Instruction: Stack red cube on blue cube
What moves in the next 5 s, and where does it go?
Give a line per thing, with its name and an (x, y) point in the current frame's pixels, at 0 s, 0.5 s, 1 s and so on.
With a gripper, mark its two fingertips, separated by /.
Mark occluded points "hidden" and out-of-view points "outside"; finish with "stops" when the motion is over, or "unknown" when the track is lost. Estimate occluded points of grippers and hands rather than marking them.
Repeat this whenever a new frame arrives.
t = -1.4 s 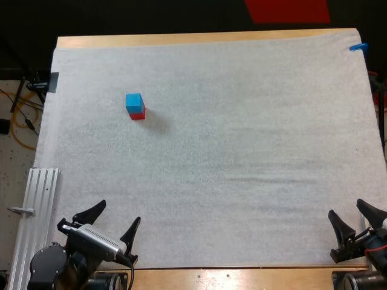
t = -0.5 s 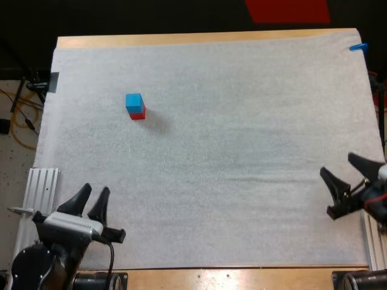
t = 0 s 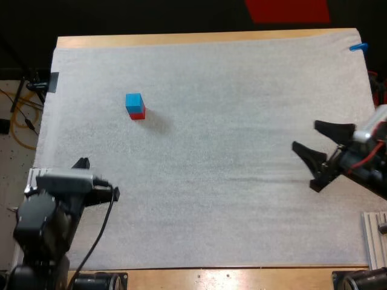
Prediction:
blue cube: (134, 103) (134, 103) (134, 103) (134, 103) (134, 103) (134, 103) (134, 103) (137, 103) (144, 104) (159, 106) (181, 112)
red cube: (137, 111) (137, 111) (137, 111) (137, 111) (137, 111) (137, 111) (137, 111) (140, 111) (146, 111) (160, 113) (181, 119)
robot's left gripper: (85, 161)/(85, 161) (63, 120)/(63, 120) (66, 103)/(66, 103) (95, 81)/(95, 81) (112, 85)/(112, 85) (117, 94)/(117, 94) (123, 101)/(123, 101) (128, 102)/(128, 102) (138, 103)/(138, 103) (154, 104)/(154, 104) (176, 110)/(176, 110)
robot's right gripper: (309, 143)/(305, 129) (274, 147)/(266, 136) (274, 145)/(267, 133) (276, 143)/(269, 131) (278, 140)/(271, 128) stops

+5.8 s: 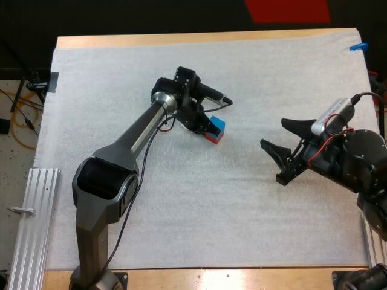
robot's left gripper: (208, 127)/(208, 127) (199, 115)/(199, 115) (185, 87)/(185, 87) (165, 109)/(165, 109) (144, 163)/(144, 163) (143, 199)/(143, 199) (146, 208)/(146, 197) stops
robot's right gripper: (280, 140)/(272, 126) (280, 140)/(272, 126) (285, 141)/(277, 125) (289, 141)/(280, 125) (290, 145)/(280, 130) (291, 143)/(278, 129) (272, 127)/(256, 116) (257, 119)/(237, 106) (232, 124)/(212, 115) (226, 121)/(207, 113) (224, 128)/(205, 119)

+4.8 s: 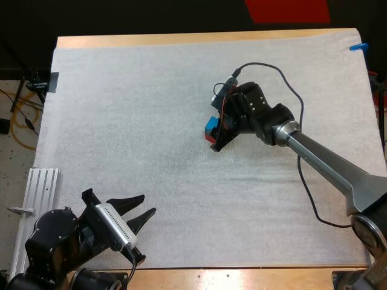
blue cube: (215, 127) (215, 126) (222, 103) (249, 95) (246, 112) (246, 120) (246, 120) hidden hidden hidden (246, 120)
red cube: (215, 133) (215, 133) (215, 133) (215, 133) (215, 133) (215, 133) (215, 133) (215, 133) (214, 133) (215, 126) (229, 98)
robot's left gripper: (146, 211)/(146, 200) (146, 211)/(146, 200) (146, 212)/(147, 199) (146, 215)/(147, 195) (146, 215)/(147, 195) (144, 214)/(144, 192) (142, 212)/(141, 190) stops
robot's right gripper: (224, 126)/(205, 117) (222, 127)/(208, 120) (231, 105)/(218, 95) (255, 102)/(244, 90) (252, 116)/(240, 103) (251, 108)/(231, 90) (235, 127)/(214, 116) (226, 130)/(205, 120) (225, 134)/(204, 125) (222, 136)/(209, 129) (241, 103)/(229, 92)

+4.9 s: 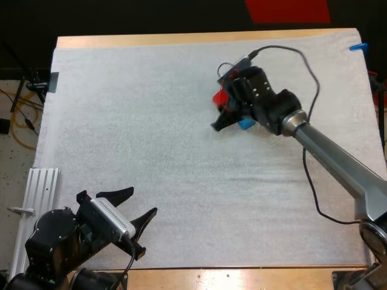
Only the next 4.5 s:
red cube: (223, 99) (255, 94) (250, 106) (245, 111) stops
robot's left gripper: (142, 212)/(141, 190) (143, 213)/(142, 191) (143, 213)/(142, 191) (143, 213)/(142, 191) (143, 213)/(142, 191) (148, 192)/(145, 171) (126, 143)/(119, 120) (104, 181)/(95, 162) (102, 240)/(93, 227) (102, 231)/(94, 215)
robot's right gripper: (234, 105)/(221, 96) (262, 103)/(250, 91) (258, 115)/(247, 104) (253, 118)/(241, 107) (256, 122)/(239, 105) (272, 95)/(256, 73) (341, 106)/(333, 80) (384, 140)/(379, 114) (385, 194)/(383, 178) (376, 210)/(375, 194)

